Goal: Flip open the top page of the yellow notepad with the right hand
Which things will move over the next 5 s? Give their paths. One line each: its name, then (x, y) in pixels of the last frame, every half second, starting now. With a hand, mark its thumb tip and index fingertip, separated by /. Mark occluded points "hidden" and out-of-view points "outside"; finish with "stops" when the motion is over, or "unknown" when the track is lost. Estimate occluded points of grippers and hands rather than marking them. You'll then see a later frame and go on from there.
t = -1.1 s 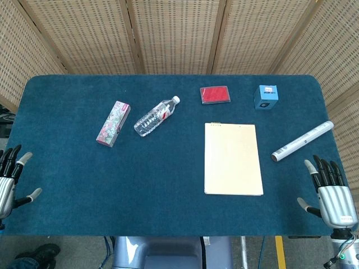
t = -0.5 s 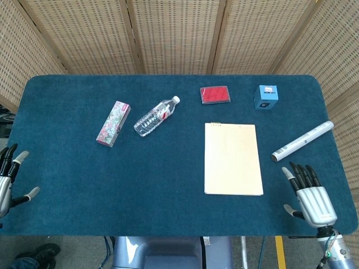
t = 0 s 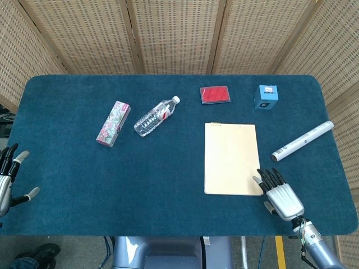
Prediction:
yellow notepad: (233, 159) (233, 159) (232, 159) (228, 153) (224, 148) (221, 146) (220, 149) (222, 165) (229, 190) (232, 199) (236, 181)
right robot hand: (265, 202)/(254, 177) (260, 199)/(248, 177) (257, 195)/(246, 170) (252, 188)/(242, 165) (248, 179)/(236, 152) (242, 176)/(232, 156) (242, 179)/(233, 161) (246, 194)/(237, 178) (252, 215)/(242, 205) (248, 204)/(243, 196) (262, 154)/(264, 137)

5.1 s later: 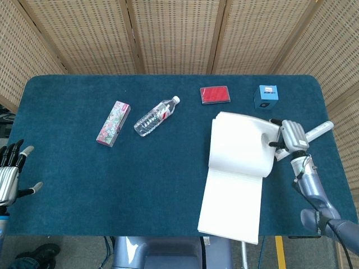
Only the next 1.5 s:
yellow notepad: (237, 176) (241, 168) (234, 168) (234, 168)
small blue box: (266, 97) (267, 93) (273, 79) (275, 80)
right robot hand: (266, 142)/(269, 123) (275, 133)/(289, 105) (288, 133)/(310, 94) (289, 178)/(303, 140)

